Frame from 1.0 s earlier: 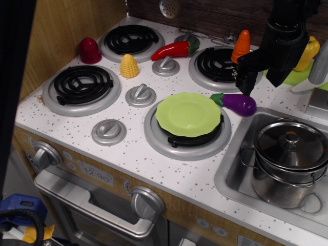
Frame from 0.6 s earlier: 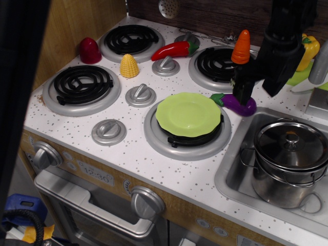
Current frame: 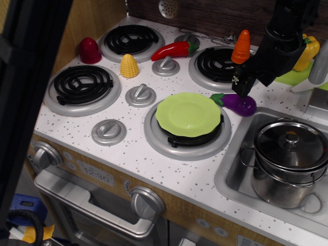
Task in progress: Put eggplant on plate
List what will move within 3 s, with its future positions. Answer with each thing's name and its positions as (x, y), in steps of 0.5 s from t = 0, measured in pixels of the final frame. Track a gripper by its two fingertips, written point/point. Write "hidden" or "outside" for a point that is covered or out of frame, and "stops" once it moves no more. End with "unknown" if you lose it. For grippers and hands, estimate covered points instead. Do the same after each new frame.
purple toy eggplant: (236, 104) (236, 104) (236, 104) (236, 104) (235, 101) (229, 95) (220, 83)
black robot gripper: (242, 97)/(266, 85) (243, 104)/(266, 91) (235, 110)/(258, 98) (233, 115)/(253, 102) (235, 112)/(248, 101) (229, 106)/(242, 95) (221, 94)/(234, 83)

